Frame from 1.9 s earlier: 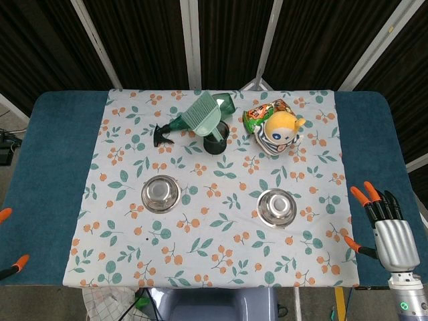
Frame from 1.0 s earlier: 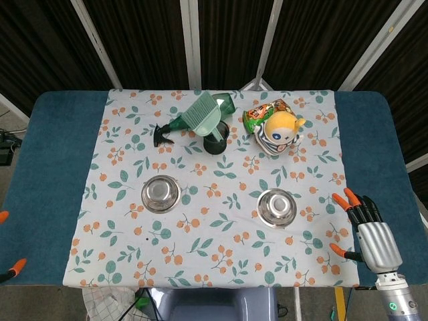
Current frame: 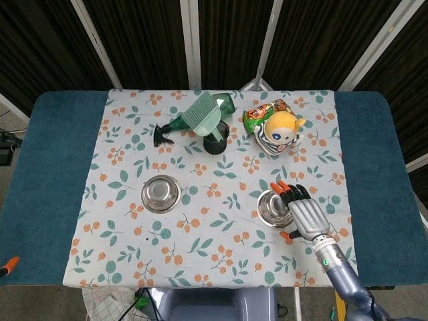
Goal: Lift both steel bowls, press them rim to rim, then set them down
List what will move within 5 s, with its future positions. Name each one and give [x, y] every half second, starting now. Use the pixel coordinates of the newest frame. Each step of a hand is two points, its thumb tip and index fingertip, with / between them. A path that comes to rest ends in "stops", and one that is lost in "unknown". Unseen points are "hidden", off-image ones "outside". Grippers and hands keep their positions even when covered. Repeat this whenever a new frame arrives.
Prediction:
steel bowl: [276, 208] [276, 208] [276, 208] [276, 208] [276, 210] [272, 213] [272, 211] [282, 198] [302, 191] [310, 187] [313, 186]
left robot hand: [17, 258]/[0, 212] [13, 256]/[0, 211] [15, 256]/[0, 211] [14, 256]/[0, 210] [14, 255]/[0, 210] [17, 254]/[0, 209] [38, 249]/[31, 212] [86, 229]/[90, 184] [128, 217]/[135, 177] [156, 211]/[160, 173] [161, 212]/[167, 176]
right robot hand: [281, 233]/[272, 184] [277, 227]/[269, 181] [276, 228]/[268, 183] [275, 227]/[267, 184] [274, 229]/[263, 190] [270, 230]/[261, 193] [270, 228]/[261, 191] [280, 218]/[273, 179] [298, 211]/[293, 170] [306, 208]/[302, 166] [308, 207]/[305, 165]

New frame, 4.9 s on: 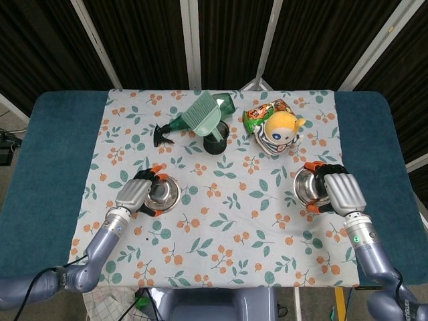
steel bowl: [160, 194] [160, 194] [160, 196] [162, 196] [163, 196] [167, 192] [164, 176] [165, 166] [177, 168] [186, 171] [190, 175]
steel bowl: [313, 187] [316, 186] [317, 185] [317, 185] [317, 185] [311, 183] [288, 178] [250, 170] [224, 167] [213, 170] [209, 175]
left robot hand: [161, 212]/[167, 176] [160, 213]/[167, 177] [161, 214]/[167, 179] [163, 214]/[169, 180] [163, 213]/[168, 179] [169, 209]/[170, 173] [168, 193]/[164, 156] [168, 185]/[164, 146] [180, 188]/[178, 148] [189, 192]/[188, 150] [194, 196]/[192, 154]
right robot hand: [308, 207]/[305, 165] [310, 207]/[308, 165] [311, 205]/[310, 165] [311, 205]/[310, 165] [312, 205]/[310, 165] [306, 203]/[304, 162] [282, 199]/[280, 156] [245, 192]/[240, 146] [220, 188]/[215, 144] [209, 189]/[206, 146] [201, 195]/[201, 152]

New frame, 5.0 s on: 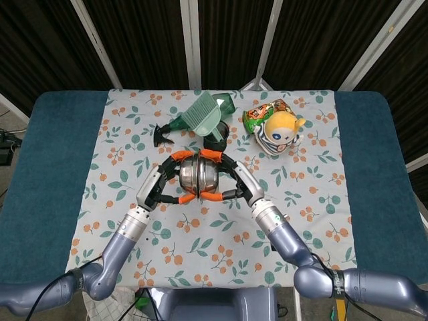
steel bowl: [190, 175] [185, 174] [189, 178] [190, 180] [192, 180] [191, 181] [177, 179] [144, 185] [148, 185] [169, 188] [174, 190]
steel bowl: [209, 175] [212, 173] [211, 177] [214, 176] [217, 175] [220, 175] [238, 167] [261, 181] [263, 185] [261, 179] [269, 182]
left robot hand: [194, 196]/[192, 154] [189, 195]/[189, 152] [193, 199]/[192, 156] [195, 201]/[194, 158] [196, 202]/[195, 159] [195, 202]/[194, 160] [178, 201]/[178, 157] [145, 205]/[146, 166] [150, 204]/[149, 167] [171, 206]/[172, 171] [175, 208]/[179, 172]
right robot hand: [201, 195]/[201, 152] [205, 191]/[205, 150] [204, 195]/[203, 154] [207, 195]/[205, 154] [210, 193]/[209, 152] [214, 193]/[213, 152] [231, 187]/[231, 144] [259, 202]/[250, 162] [263, 203]/[250, 167] [262, 197]/[249, 162] [272, 200]/[256, 166]

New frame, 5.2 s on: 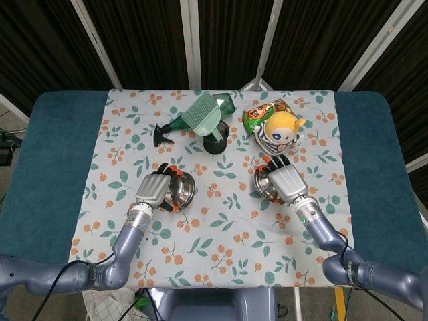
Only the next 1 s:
left robot hand: [177, 209]/[181, 173] [176, 207]/[180, 167] [138, 188]/[141, 144]
right robot hand: [276, 201]/[259, 168] [275, 203]/[253, 160] [308, 169]/[314, 118]

